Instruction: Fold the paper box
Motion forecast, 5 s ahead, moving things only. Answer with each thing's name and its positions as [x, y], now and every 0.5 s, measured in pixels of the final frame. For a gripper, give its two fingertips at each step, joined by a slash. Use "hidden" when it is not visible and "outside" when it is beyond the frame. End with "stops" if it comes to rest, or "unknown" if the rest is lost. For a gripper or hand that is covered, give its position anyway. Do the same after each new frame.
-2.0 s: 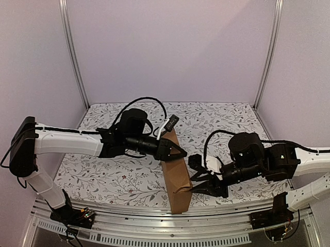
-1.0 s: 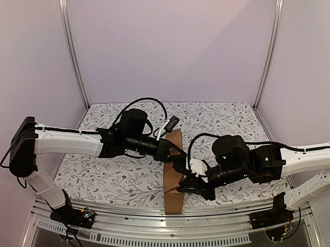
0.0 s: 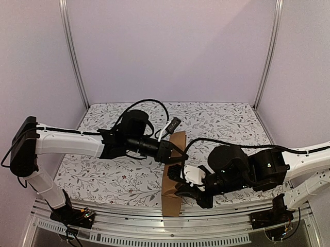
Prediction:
robot's right gripper: [176, 195]/[176, 195] [174, 196]/[174, 196] [173, 197]/[173, 197] [171, 204]/[173, 197] [172, 197]/[172, 197] [174, 197]/[174, 197] [174, 199]/[176, 196] [192, 185]/[195, 178] [170, 178]/[170, 178] [176, 183]/[176, 183] [174, 191]/[174, 191]

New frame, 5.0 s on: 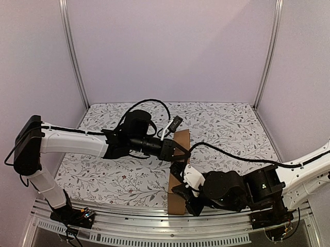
brown cardboard box: [178, 171] [179, 171] [176, 168] [176, 168] [177, 167] [175, 162] [174, 159] stops
robot's left gripper: [188, 156]/[189, 156] [187, 156]/[189, 156] [175, 143]/[181, 146] [156, 159]/[160, 160] [169, 154]/[172, 154] [184, 143]/[187, 143] [167, 131]/[171, 132] [163, 119]/[165, 119] [176, 139]/[177, 139] [176, 145]/[177, 145] [176, 145]/[177, 145]
robot's right gripper: [174, 192]/[174, 192] [178, 184]/[178, 184] [198, 162]/[198, 162] [198, 176]/[198, 176] [185, 183]/[185, 183] [173, 177]/[173, 177] [169, 170]/[169, 170] [202, 143]/[202, 143] [210, 118]/[210, 118] [202, 120]/[202, 120] [204, 133]/[204, 133]

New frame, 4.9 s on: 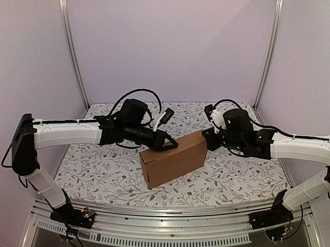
brown cardboard box: [174, 159] [174, 159] [174, 159] [174, 159] [174, 159] [174, 159] [174, 159] [174, 159] [174, 159] [172, 158] [166, 156]
robot's left gripper: [176, 145]/[177, 145] [176, 145]/[177, 145] [175, 145]/[176, 145] [166, 135]/[168, 136] [152, 160]/[153, 161] [153, 158]/[154, 159] [147, 132]/[149, 134] [150, 128]/[152, 129] [161, 133]/[161, 133] [164, 140]/[164, 140] [163, 143]/[163, 143]
robot's right gripper: [204, 133]/[204, 133] [203, 119]/[203, 119] [194, 133]/[194, 133] [194, 133]/[194, 133] [193, 133]/[193, 133] [194, 134]/[194, 134] [204, 136]/[204, 136] [212, 166]/[212, 166] [201, 172]/[201, 172] [181, 173]/[181, 173] [172, 159]/[172, 159]

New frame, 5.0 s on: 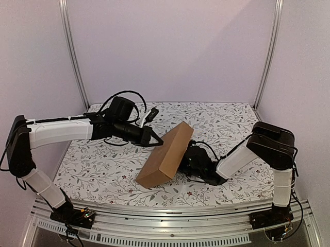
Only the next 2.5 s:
brown cardboard box: [166, 156] [165, 164] stops
robot's left gripper: [163, 143]/[163, 143] [159, 141]/[159, 141] [143, 128]/[150, 129] [119, 106]/[136, 108] [91, 102]/[107, 99] [87, 109]/[103, 105]
robot's right gripper: [172, 158]/[172, 158] [195, 160]/[195, 160] [205, 135]/[217, 136] [220, 111]/[244, 108] [255, 100]/[274, 105] [258, 109]/[277, 114]

